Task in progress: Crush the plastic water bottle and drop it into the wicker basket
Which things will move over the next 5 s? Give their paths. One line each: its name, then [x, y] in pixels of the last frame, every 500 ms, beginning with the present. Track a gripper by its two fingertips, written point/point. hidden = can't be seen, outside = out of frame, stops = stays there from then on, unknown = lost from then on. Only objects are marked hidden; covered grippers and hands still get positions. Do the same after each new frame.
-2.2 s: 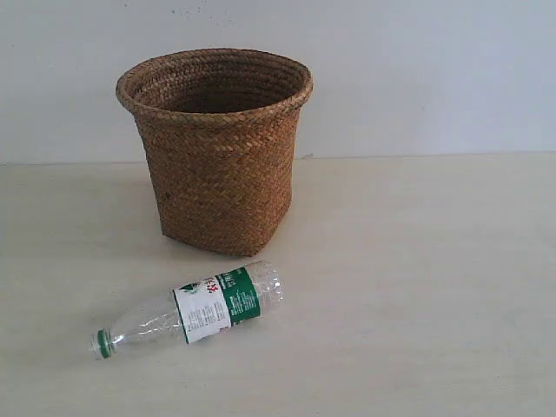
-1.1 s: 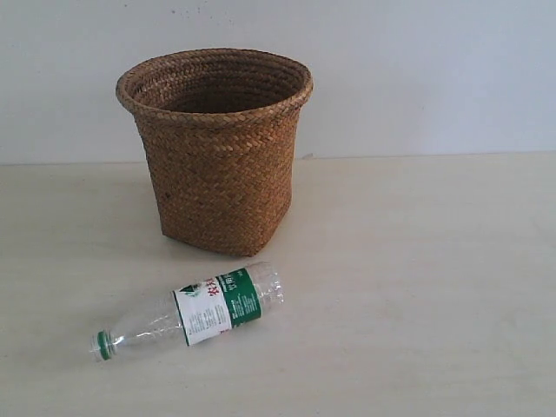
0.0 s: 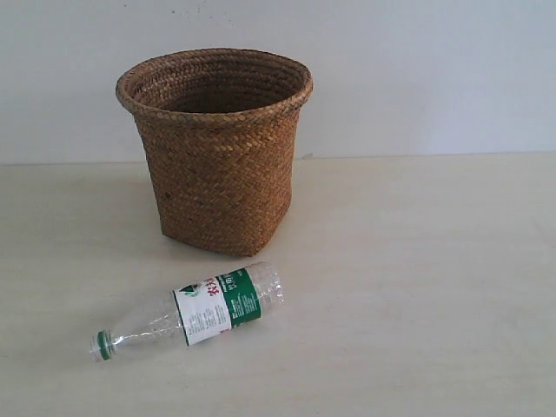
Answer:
clear plastic water bottle: [192, 311] [192, 311] [192, 311] [192, 311] [192, 311] [192, 311] [193, 321] stops
robot's left gripper: outside [55, 312]/[70, 330] [89, 321]/[101, 353] [96, 315]/[110, 359] [101, 322]/[113, 367] [107, 326]/[112, 354] stops
robot's right gripper: outside outside outside outside outside outside outside outside outside [458, 203]/[459, 203] [303, 227]/[303, 227]

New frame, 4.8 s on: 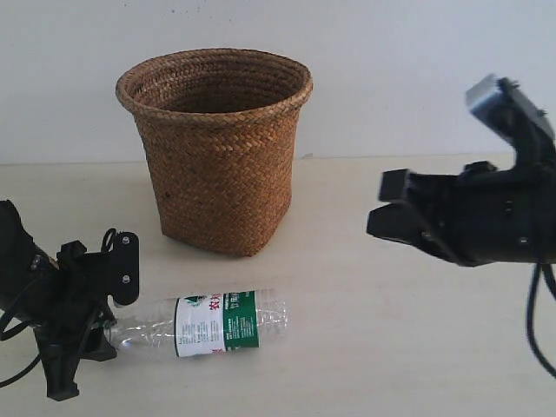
robot's right gripper: [362, 223]/[362, 223] [245, 267]/[245, 267] [245, 277]/[245, 277] [242, 302]/[242, 302] [237, 332]/[237, 332] [215, 297]/[215, 297] [194, 329]/[194, 329] [192, 340]/[192, 340] [186, 343]/[186, 343] [190, 295]/[190, 295] [200, 315]/[200, 315]

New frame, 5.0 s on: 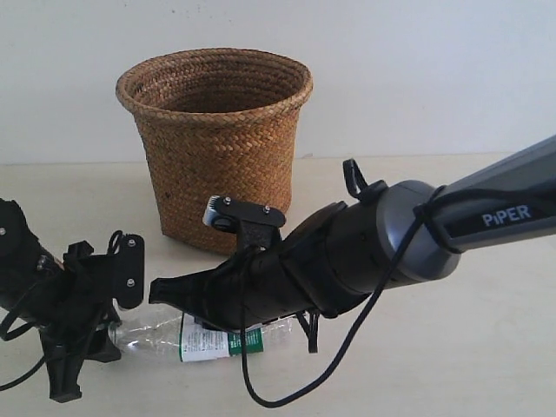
clear plastic water bottle: [197, 332] [197, 335] [202, 333] [201, 332] [201, 332] [202, 326] stops
robot's right gripper: [200, 315]/[200, 315] [202, 335]/[202, 335] [213, 302]/[213, 302] [327, 113]/[327, 113] [343, 105]/[343, 105] outside outside outside outside outside outside

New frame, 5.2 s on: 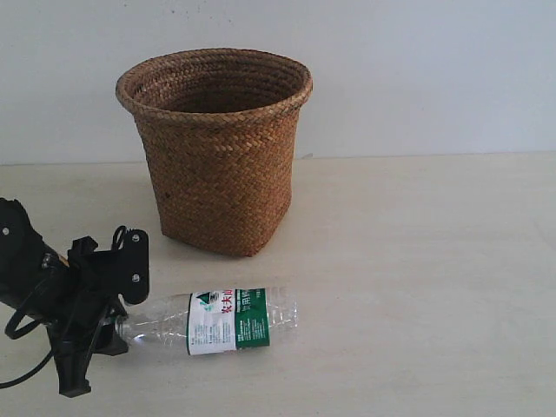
clear plastic water bottle: [205, 322] [208, 324] [220, 314] [217, 318] [207, 314] [200, 237] [193, 160] [187, 99] hidden hidden hidden
robot's left gripper: [123, 320]/[122, 350] [123, 320]/[122, 350] [135, 308]/[134, 340] [114, 239]/[114, 278] [83, 302]/[76, 341] [65, 277]/[59, 313] outside/[105, 57] [5, 45]/[60, 124] [57, 165]/[109, 211] [86, 291]/[89, 293] outside

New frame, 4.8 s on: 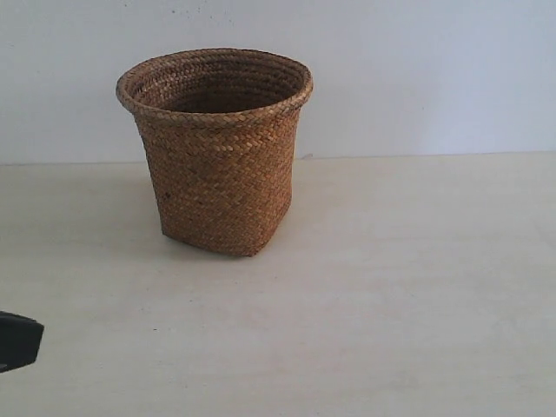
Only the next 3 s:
robot's left gripper: [31, 341]/[34, 343] outside outside outside outside stops

